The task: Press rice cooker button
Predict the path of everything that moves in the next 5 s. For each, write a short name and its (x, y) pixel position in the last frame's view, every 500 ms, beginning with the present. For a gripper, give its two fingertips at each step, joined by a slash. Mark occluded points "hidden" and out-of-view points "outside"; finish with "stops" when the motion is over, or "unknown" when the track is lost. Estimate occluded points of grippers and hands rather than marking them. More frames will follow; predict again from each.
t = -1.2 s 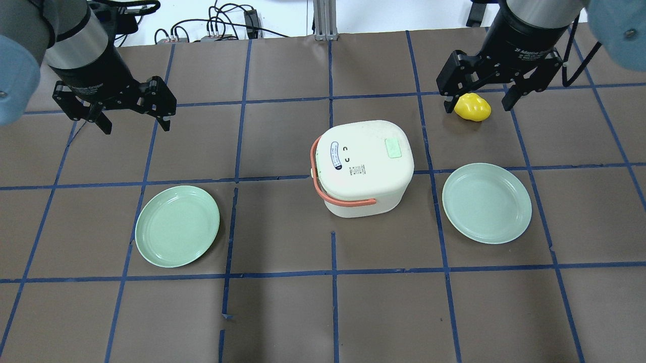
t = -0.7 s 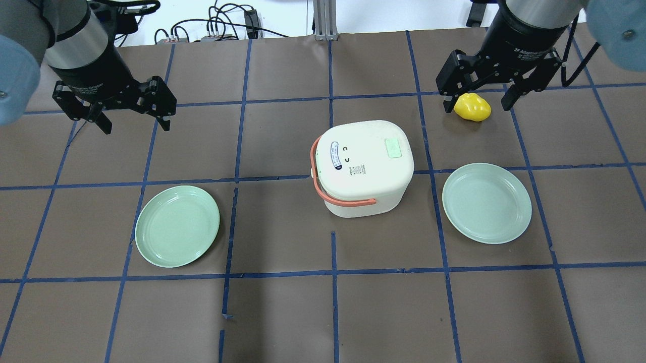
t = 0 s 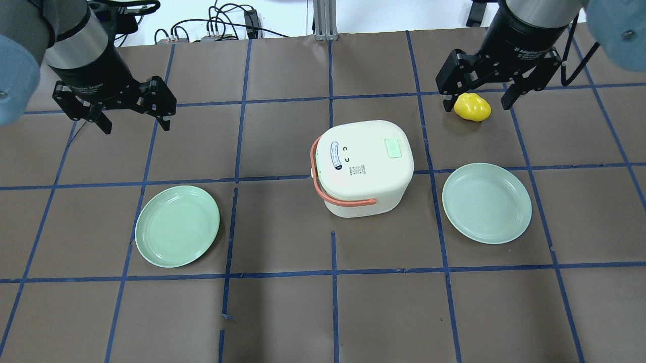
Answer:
robot's right gripper: (448, 107)/(502, 105) (448, 105)/(502, 103) (447, 100)/(500, 98) (427, 110)/(450, 112) (409, 132)/(412, 133) (404, 141)/(407, 142) (402, 139)/(405, 139) (396, 135)/(399, 136) (394, 137)/(397, 137) (389, 140)/(391, 140) (388, 138)/(391, 139)

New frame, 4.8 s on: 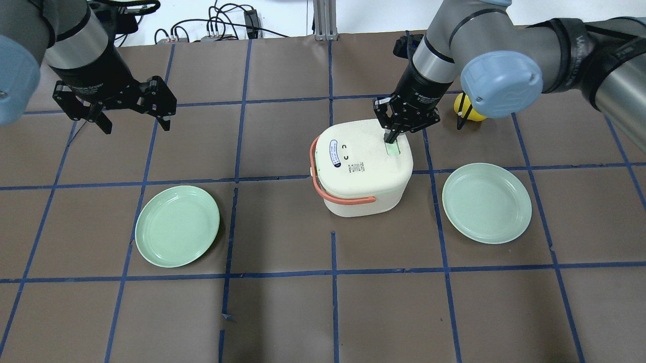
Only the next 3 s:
robot's right gripper: (388, 139)/(391, 139) (388, 136)/(391, 137) (391, 122)/(401, 123) (418, 92)/(460, 92) (462, 106)/(507, 102) (467, 108)/(512, 104) (465, 107)/(512, 103)

